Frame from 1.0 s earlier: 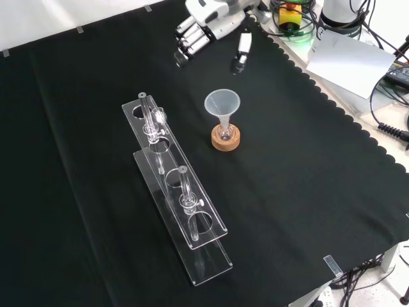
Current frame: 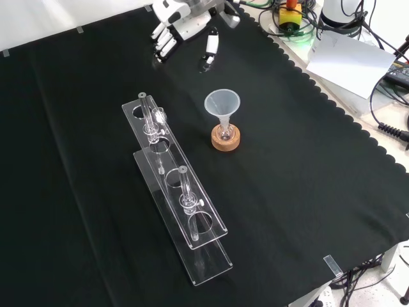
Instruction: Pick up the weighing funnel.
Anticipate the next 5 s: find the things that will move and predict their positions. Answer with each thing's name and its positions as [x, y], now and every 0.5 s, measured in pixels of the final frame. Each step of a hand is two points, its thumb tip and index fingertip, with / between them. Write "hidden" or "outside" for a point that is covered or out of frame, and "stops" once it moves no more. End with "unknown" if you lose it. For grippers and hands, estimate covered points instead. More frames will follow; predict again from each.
white five-fingered robot hand: [203, 70]/[157, 65] [187, 84]/[143, 81] [177, 95]/[136, 93] [176, 101]/[139, 100] [175, 107]/[141, 106] [175, 110]/[141, 111] [174, 113]/[141, 115] [173, 116]/[141, 117] [173, 117]/[141, 118] [173, 117]/[144, 117] [173, 116]/[148, 115]

